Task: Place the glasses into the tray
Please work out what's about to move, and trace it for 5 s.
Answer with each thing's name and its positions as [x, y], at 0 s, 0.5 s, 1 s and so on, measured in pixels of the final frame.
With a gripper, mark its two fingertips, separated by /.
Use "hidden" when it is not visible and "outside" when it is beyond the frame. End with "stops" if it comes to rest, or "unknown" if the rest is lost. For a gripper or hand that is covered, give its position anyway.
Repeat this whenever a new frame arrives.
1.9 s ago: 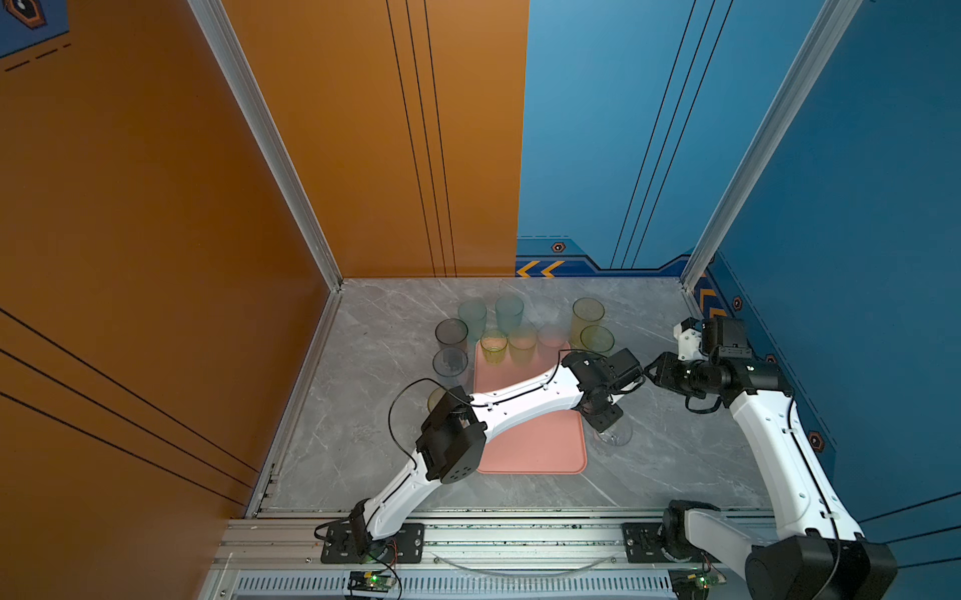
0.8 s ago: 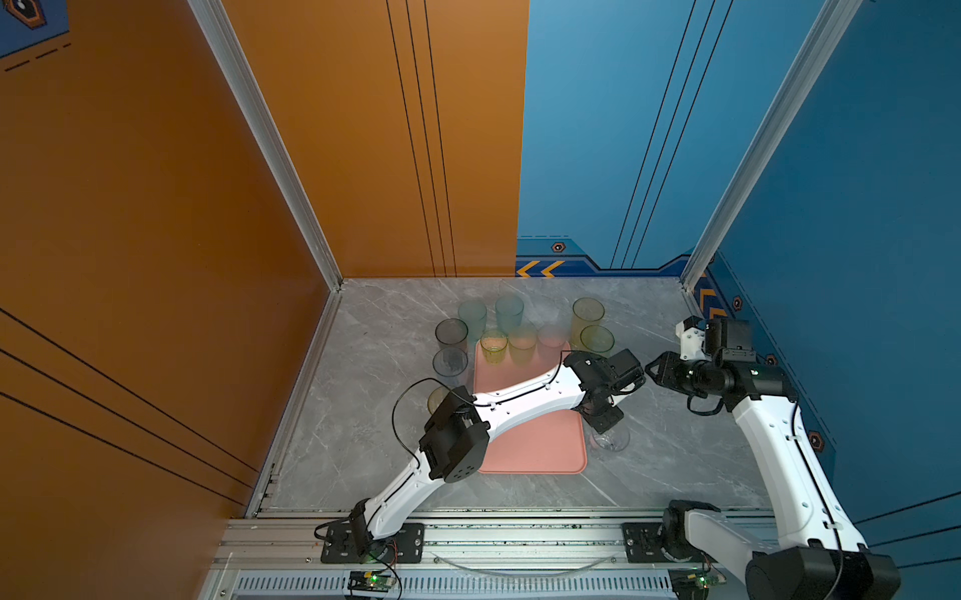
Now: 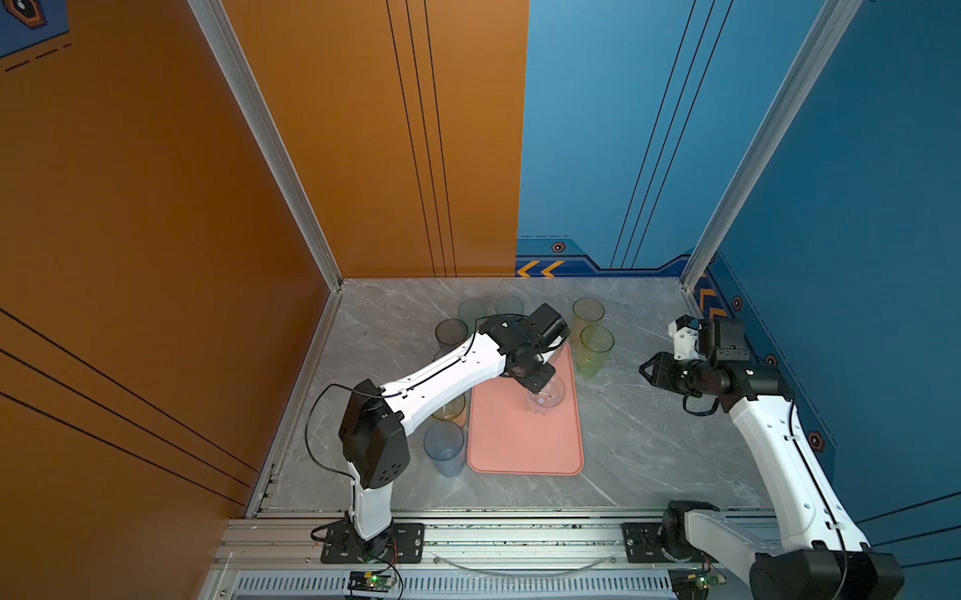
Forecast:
clear glass: [547, 394] [507, 380] [498, 372] stops
robot's left gripper: [533, 376]/[534, 377] [494, 365]/[495, 366] [485, 357]/[486, 358] [481, 358]/[482, 358] [481, 358]/[482, 358] [480, 357]/[484, 359] [481, 355]/[489, 359] [490, 342]/[499, 347] [443, 314]/[452, 317] [422, 328]/[431, 329] [429, 330]/[437, 331]
robot's right gripper: [641, 369]/[654, 373] [613, 370]/[626, 372] [604, 367]/[617, 368] [602, 366]/[615, 367] [602, 364]/[615, 365] [600, 363]/[614, 364] [597, 364]/[612, 364] [591, 360]/[606, 360] [560, 315]/[573, 314] [526, 299]/[536, 298] [522, 307]/[531, 307]

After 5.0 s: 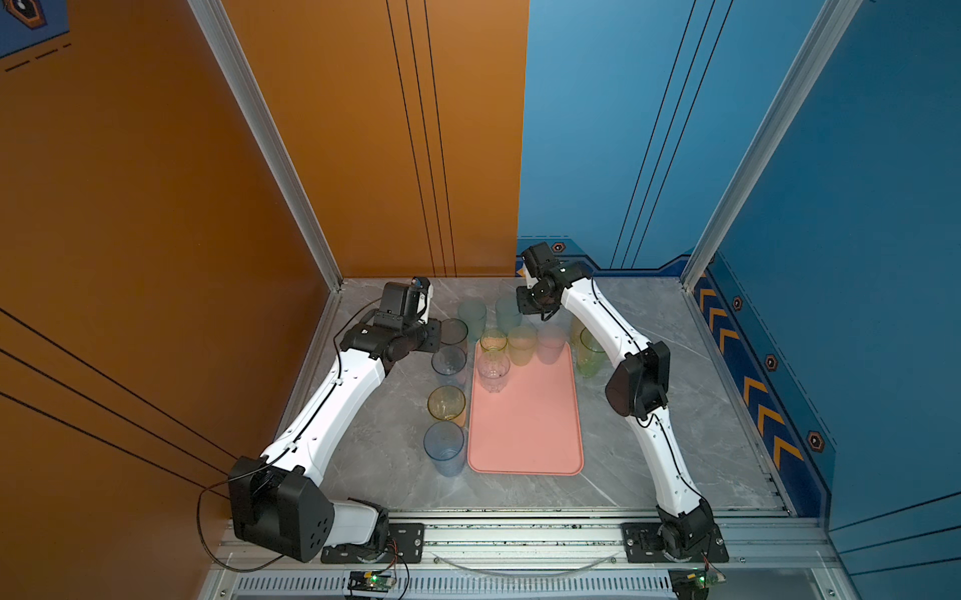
frosted teal glass: [509, 313] [509, 313] [509, 313] [509, 313] [512, 307] [520, 292] [527, 319] [529, 362] stops
robot's left gripper: [429, 330]/[437, 331] [429, 329]/[438, 330] [428, 328]/[437, 329] [427, 329]/[436, 330] [428, 329]/[437, 330] [428, 331]/[437, 332] [428, 330]/[437, 331] [435, 318]/[444, 320] stops
robot's right gripper: [522, 307]/[531, 307] [519, 306]/[528, 306] [518, 307]/[526, 307] [520, 307]/[523, 307] [525, 307]/[526, 307] [536, 282]/[537, 282] [546, 318]/[547, 318] [545, 349]/[546, 348] [543, 355]/[544, 354] stops

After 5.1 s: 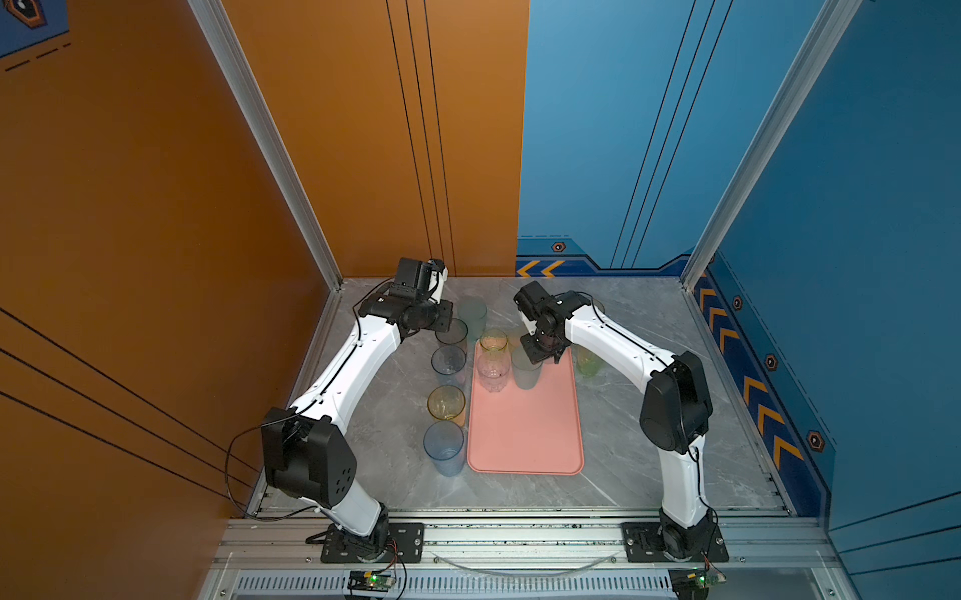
robot's left gripper: [441, 314]/[450, 315] [442, 313]/[451, 314] [445, 314]/[454, 315] [449, 304]/[457, 305] [454, 298]/[461, 300] [456, 299]/[464, 301] [457, 303]/[465, 305] [458, 309]/[465, 311] [461, 309]/[462, 310] [461, 308]/[462, 308] [465, 296]/[466, 297]
robot's right gripper: [539, 353]/[540, 353] [537, 354]/[542, 352] [538, 356]/[547, 352] [548, 339]/[561, 335] [563, 336]/[576, 333] [568, 336]/[581, 334] stops

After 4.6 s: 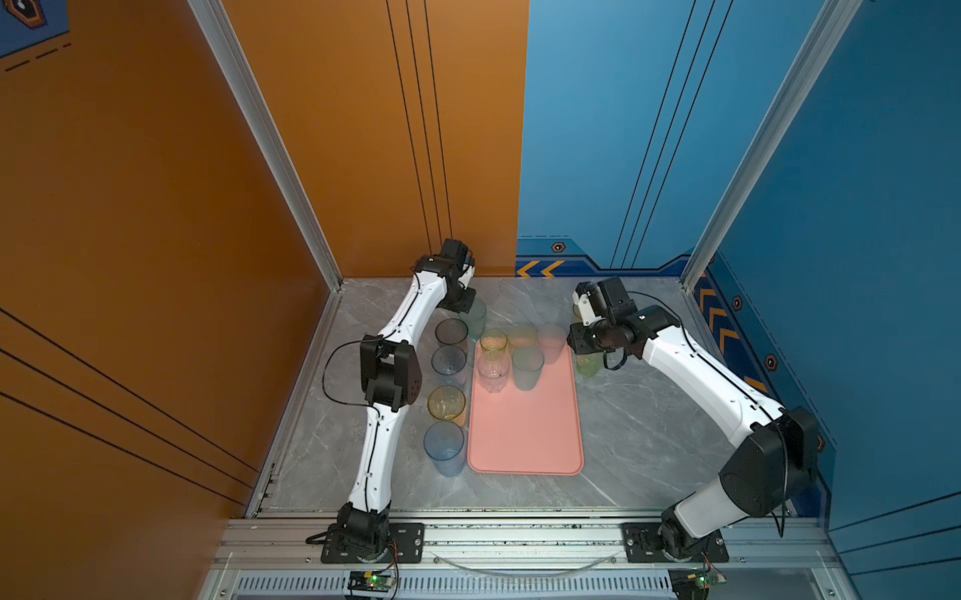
frosted teal glass: [473, 316] [477, 294] [485, 285] [502, 304] [526, 332] [546, 355] [565, 370] [565, 370] [562, 370] stops
robot's left gripper: [461, 307]/[462, 307] [465, 292]/[467, 292] [469, 267]/[470, 268] [487, 293]/[488, 294] [515, 315]/[516, 317] [537, 341]/[538, 342] [562, 351]/[563, 352] [560, 353]/[561, 354] stops
robot's right gripper: [570, 341]/[583, 339] [575, 339]/[588, 338] [583, 344]/[596, 343] [584, 349]/[597, 349] [589, 348]/[602, 348] [592, 347]/[606, 347] [602, 344]/[615, 344] [605, 344]/[618, 345] [602, 348]/[615, 349] stops

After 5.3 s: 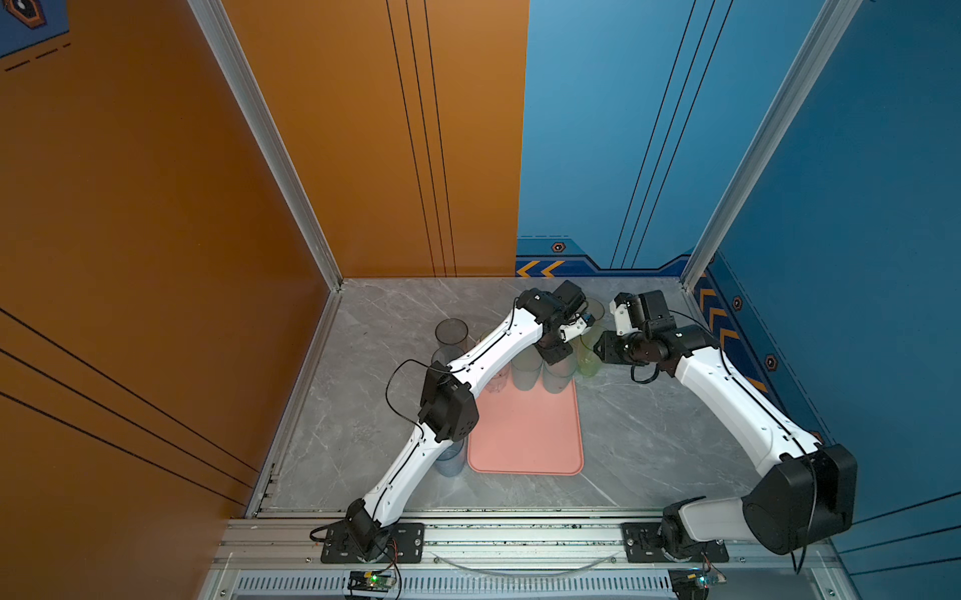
tall amber glass: [586, 319] [586, 319] [586, 319] [586, 319] [586, 319] [586, 319] [586, 319] [586, 319] [583, 319] [585, 322] [558, 334]
robot's left gripper: [552, 352]/[554, 356] [552, 348]/[556, 354] [553, 331]/[557, 336] [477, 303]/[483, 306] [443, 318]/[449, 319] [446, 317]/[453, 318] [448, 317]/[454, 318] [449, 318]/[455, 319] [450, 316]/[456, 317] [450, 317]/[456, 318] [442, 330]/[448, 331]
robot's right gripper: [596, 349]/[609, 350] [595, 348]/[608, 349] [598, 346]/[610, 347] [613, 329]/[624, 331] [606, 306]/[615, 307] [608, 309]/[616, 310] [605, 312]/[613, 313] [600, 315]/[607, 316] [599, 313]/[602, 314] [603, 315]/[604, 315] [625, 291]/[626, 291]

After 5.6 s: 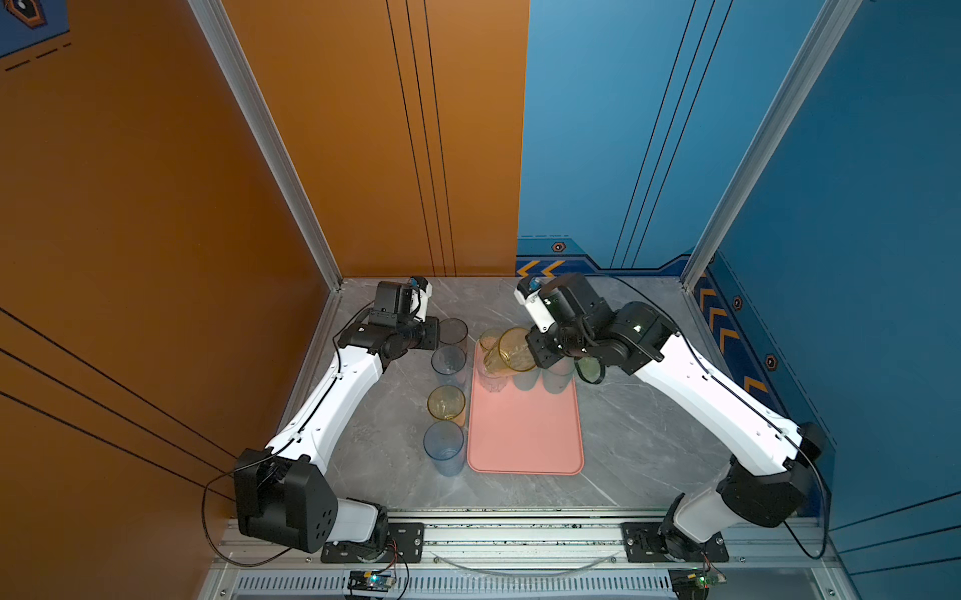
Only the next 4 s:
tall amber glass: [510, 352] [495, 383] [488, 388] stops
robot's right gripper: [530, 338]/[531, 337] [507, 367]/[508, 366] [501, 370]/[502, 369] [500, 371]/[501, 371] [499, 374]/[500, 374] [498, 375]/[503, 371] [497, 376]/[504, 370] [497, 371]/[505, 366] [529, 343]/[538, 339]

